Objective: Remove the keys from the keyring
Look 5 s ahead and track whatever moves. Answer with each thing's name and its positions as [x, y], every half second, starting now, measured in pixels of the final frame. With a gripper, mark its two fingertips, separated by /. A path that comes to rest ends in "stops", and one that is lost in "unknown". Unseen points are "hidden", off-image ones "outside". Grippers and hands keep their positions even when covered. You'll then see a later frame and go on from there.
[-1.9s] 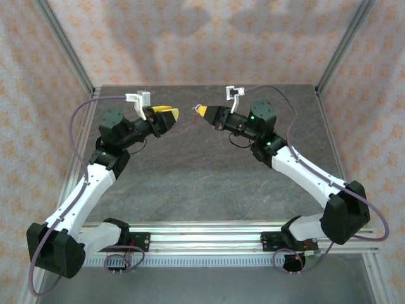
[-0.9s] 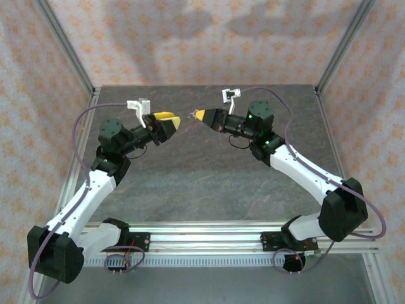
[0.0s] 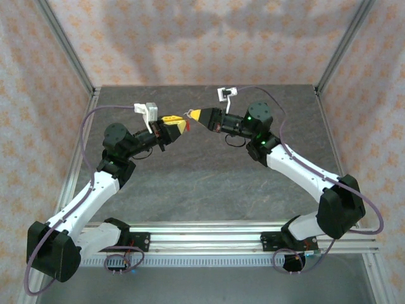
metal keyring: [190, 113] [189, 114] [189, 114] [189, 116] [190, 118] [190, 119] [190, 122] [189, 125] [189, 127] hidden [191, 128]
red-headed key: [187, 125] [187, 125] [187, 123] [188, 124] [190, 125] [190, 127] hidden hidden hidden hidden [190, 134]
robot's left gripper: [183, 119]/[185, 122] [182, 118]/[185, 121] [184, 119]/[184, 119] [184, 120]/[184, 120] [186, 121]/[186, 121] [188, 124]/[188, 124] [189, 125]/[189, 125] [190, 128]/[190, 128] [191, 131]/[191, 131] [191, 133]/[192, 134] [178, 128]/[184, 136]
robot's right gripper: [191, 115]/[191, 115] [190, 115]/[190, 115] [190, 116]/[190, 116] [189, 118]/[189, 118] [191, 120]/[191, 120] [191, 121]/[191, 121] [191, 122]/[191, 122] [190, 126]/[190, 126] [189, 131]/[189, 131] [189, 133]/[189, 133] [192, 130]/[192, 130]

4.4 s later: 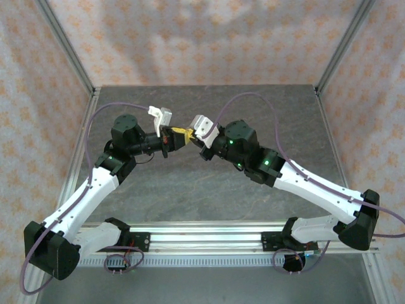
metal keyring: hidden [191, 129] [191, 124] [187, 123] [184, 122] [181, 118] [180, 116] [180, 114] [181, 112] [181, 113] [179, 116]
red-headed key: hidden [190, 135] [191, 131] [186, 131] [182, 130] [182, 126] [182, 124] [182, 126] [180, 127] [181, 127] [179, 131]
robot's left gripper: [192, 134]/[192, 134] [180, 128]/[185, 135] [167, 120]/[176, 127] [175, 118]/[180, 123] [182, 116]/[183, 120] [178, 111]/[176, 114] [181, 113]/[176, 115] [182, 116]/[179, 117] [183, 117]/[182, 118] [183, 119]/[183, 119] [184, 123]/[184, 123]
robot's right gripper: [189, 133]/[189, 133] [191, 130]/[191, 130] [193, 124]/[193, 124] [188, 124]/[188, 124] [183, 122]/[183, 122] [182, 121]/[182, 121] [183, 117]/[183, 117] stops

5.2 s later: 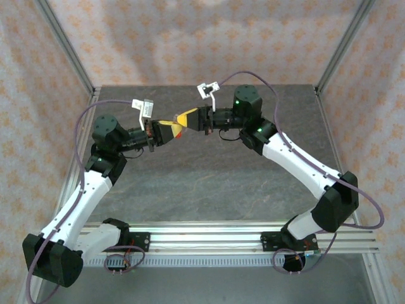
metal keyring: [177, 118] [175, 126] [173, 128] [173, 128] [178, 124] [183, 123] [184, 128] [184, 127] [185, 128] [185, 125] [184, 120]
robot's left gripper: [181, 126]/[181, 126] [178, 132]/[178, 132] [180, 134]/[180, 134] [176, 131]/[179, 134] [169, 130]/[179, 139] [165, 119]/[174, 127] [176, 118]/[177, 125] [185, 126]/[185, 131] [187, 129]/[186, 130] [185, 124]/[185, 125] [183, 118]/[183, 121]
robot's right gripper: [178, 120]/[178, 120] [176, 129]/[176, 129] [174, 130]/[174, 130] [173, 129]/[173, 129] [181, 123]/[181, 123] [188, 123]/[188, 123] [187, 131]/[187, 131] [185, 130]/[185, 130] [187, 132]/[187, 132] [186, 126]/[186, 126] [184, 121]/[184, 121]

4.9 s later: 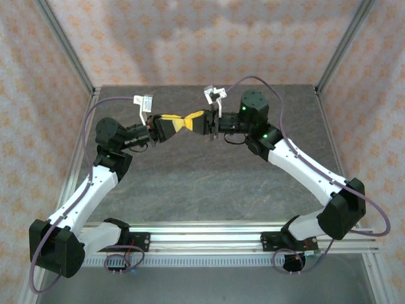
metal keyring: [184, 120] [186, 120] [188, 120] [189, 123] [189, 126] [189, 126] [191, 125] [195, 123] [197, 126] [198, 129] [195, 133]
red-headed key: hidden hidden [184, 130] [184, 133] [185, 134] [186, 131] [189, 130] [194, 130] [194, 134] [197, 135] [193, 140]
robot's left gripper: [183, 119]/[183, 121] [175, 115]/[177, 120] [176, 118]/[179, 122] [182, 119]/[184, 122] [186, 124]/[187, 126] [186, 122]/[186, 122] [185, 120]/[185, 120] [178, 118]/[179, 120] [169, 126]/[176, 127] [174, 125]/[181, 126] [187, 130]/[193, 134]
robot's right gripper: [184, 122]/[184, 122] [188, 117]/[188, 117] [191, 119]/[191, 119] [192, 125]/[192, 125] [191, 126]/[191, 125] [191, 124]/[191, 124] [191, 126]/[191, 126] [198, 125]/[198, 125] [202, 127]/[202, 127] [204, 131]/[204, 131] [199, 134]/[199, 134]

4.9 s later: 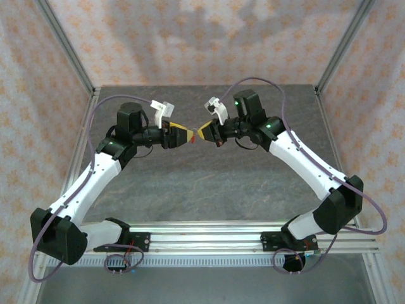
metal keyring: [195, 131] [195, 138] [195, 139] [194, 136] [193, 132] [192, 130] [190, 128] [196, 133] [197, 141] [197, 145] [197, 145]
red-headed key: [193, 138] [192, 146] [192, 146] [191, 143] [191, 138] [190, 136] [189, 136] [197, 140] [196, 149] stops
robot's left gripper: [186, 129]/[192, 133] [191, 132]/[196, 136] [193, 135]/[195, 137] [194, 135]/[194, 135] [190, 129]/[190, 129] [189, 122]/[189, 122] [185, 120]/[186, 121] [179, 121]/[184, 125] [187, 133]/[193, 139] [193, 140]/[196, 144] [196, 144]/[196, 144]
robot's right gripper: [199, 132]/[199, 132] [198, 138]/[198, 138] [198, 139]/[198, 139] [198, 139]/[198, 139] [197, 134]/[197, 134] [194, 132]/[194, 132] [195, 131]/[195, 131] [203, 135]/[203, 135] [202, 144]/[202, 144] stops

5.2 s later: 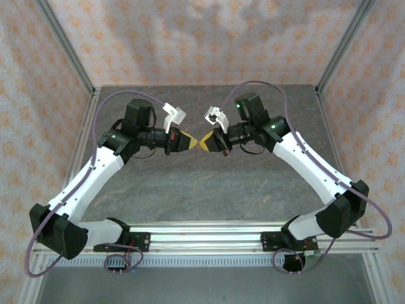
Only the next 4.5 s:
metal keyring: [197, 144] [200, 139] [201, 137] [199, 135] [199, 138] [198, 141] [198, 145] [198, 144] [198, 142] [195, 136]
red-headed key: [196, 151] [198, 145] [199, 144] [197, 142] [196, 144] [196, 148] [196, 151] [196, 149] [196, 147] [194, 143]
robot's left gripper: [196, 142]/[196, 142] [198, 137]/[198, 137] [198, 133]/[198, 133] [197, 131]/[197, 131] [189, 126]/[192, 128] [192, 131]/[196, 135] [194, 138]/[197, 141] [196, 141]/[197, 142] [197, 139]/[197, 139] [196, 133]/[196, 133]

